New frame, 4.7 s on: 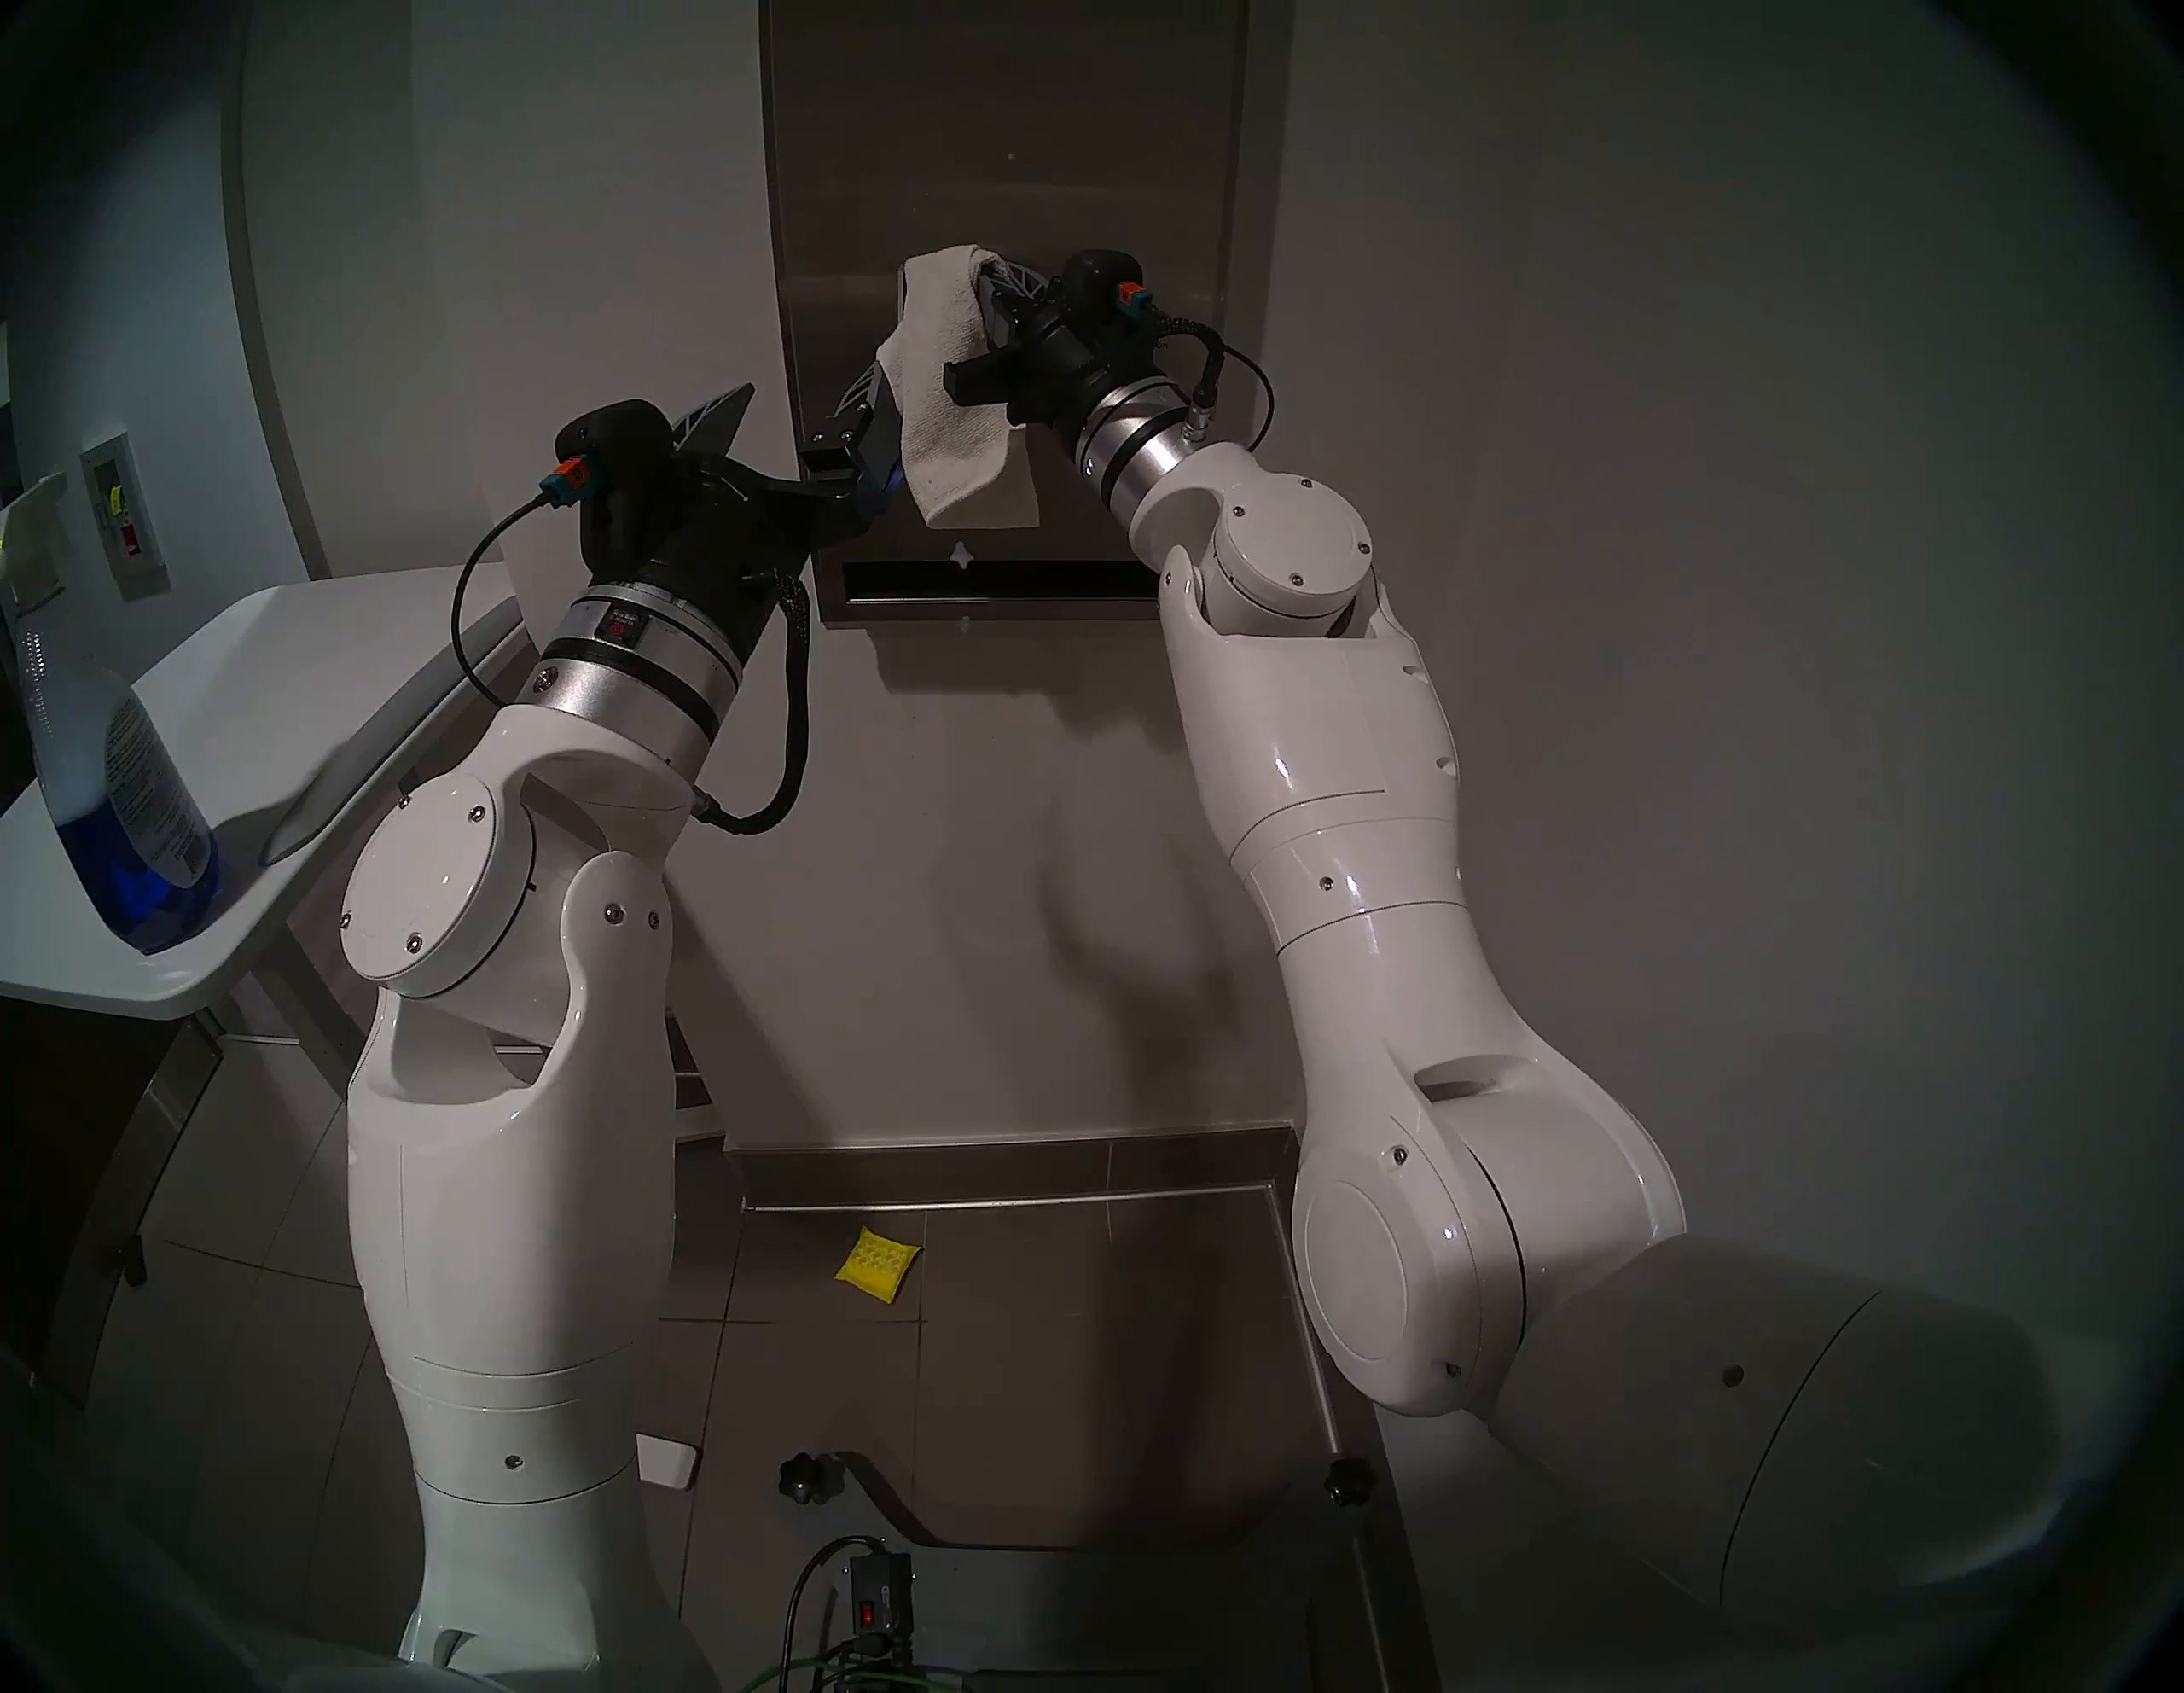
white cloth: [945, 379] [947, 372] [949, 365] [950, 344] [951, 322] [952, 300] [942, 385] [949, 435] [925, 363] [929, 301] [939, 320]
robot's right gripper: [1012, 290]/[1009, 290] [1019, 265]/[1016, 265] [986, 277]/[983, 278] [982, 397]/[980, 397] [987, 343]/[984, 344] [1005, 200]/[1002, 200] [1014, 316]/[1012, 316] [988, 372]/[985, 373] [976, 263]/[973, 263] [1022, 209]/[1019, 209] [1016, 278]/[1013, 278]

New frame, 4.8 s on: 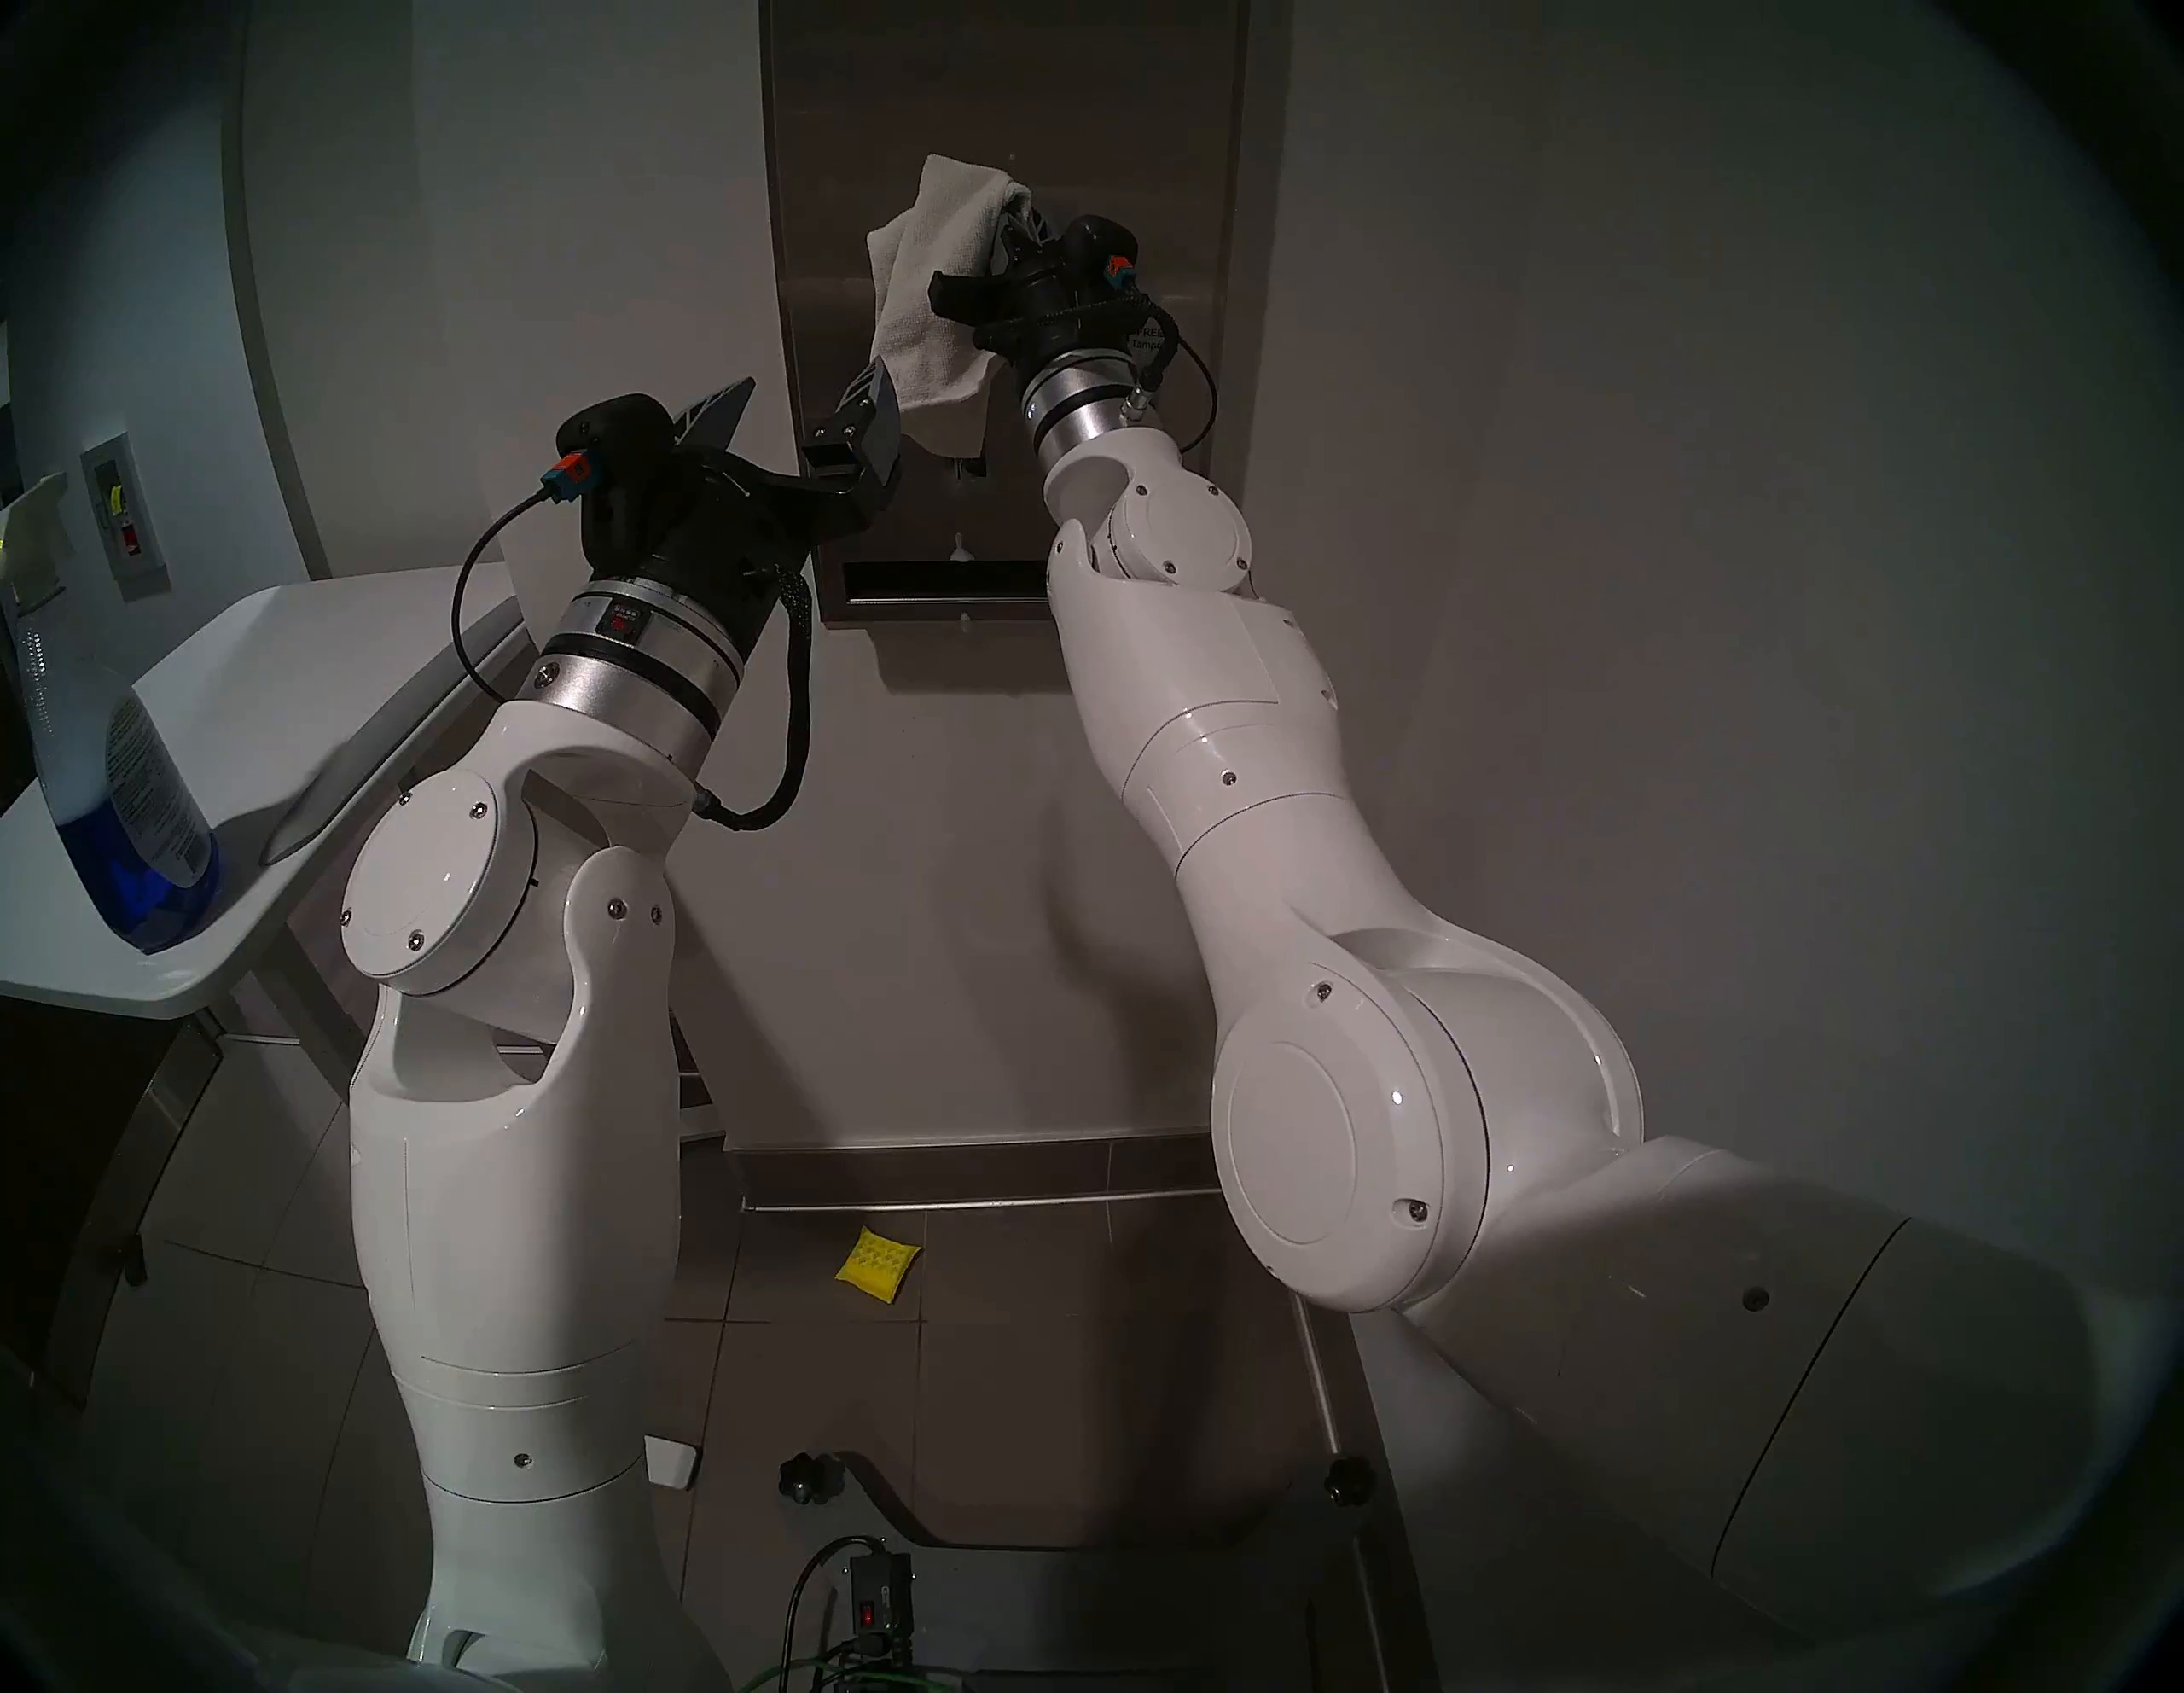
white cloth: [942, 287] [935, 359] [928, 431] [927, 420] [931, 337] [950, 308] [953, 312] [894, 296] [789, 295] [745, 296] [728, 294]
robot's right gripper: [1025, 238]/[1022, 237] [976, 350]/[974, 349] [971, 405]/[969, 405] [986, 337]/[983, 337] [1002, 249]/[999, 249] [1022, 212]/[1018, 212] [1022, 222]/[1019, 222] [947, 200]/[943, 200] [871, 209]/[868, 210] [828, 184]/[824, 185] [819, 210]/[814, 211]

